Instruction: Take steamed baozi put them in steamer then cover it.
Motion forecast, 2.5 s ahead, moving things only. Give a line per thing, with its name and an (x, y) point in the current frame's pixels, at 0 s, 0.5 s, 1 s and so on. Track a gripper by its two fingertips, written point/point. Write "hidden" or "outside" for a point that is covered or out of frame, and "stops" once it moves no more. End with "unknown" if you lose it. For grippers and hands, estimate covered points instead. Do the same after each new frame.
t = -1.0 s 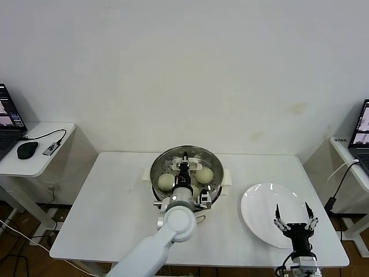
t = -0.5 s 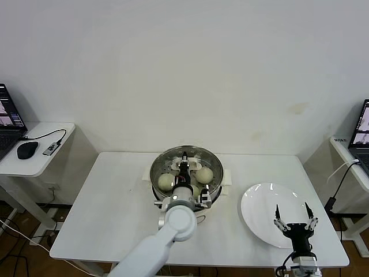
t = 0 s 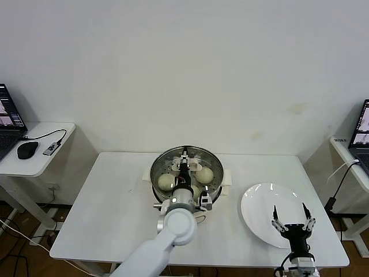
robot's left gripper: (187, 150)/(188, 157) (182, 151)/(187, 168) (146, 166)/(164, 181) (109, 205)/(136, 208) (101, 229)/(127, 229) (99, 235)/(125, 234)
robot's right gripper: (305, 206)/(279, 208) (306, 206)/(279, 208) (302, 206)/(275, 207) (292, 212)/(266, 216) (284, 218)/(259, 222) (279, 221)/(254, 225)

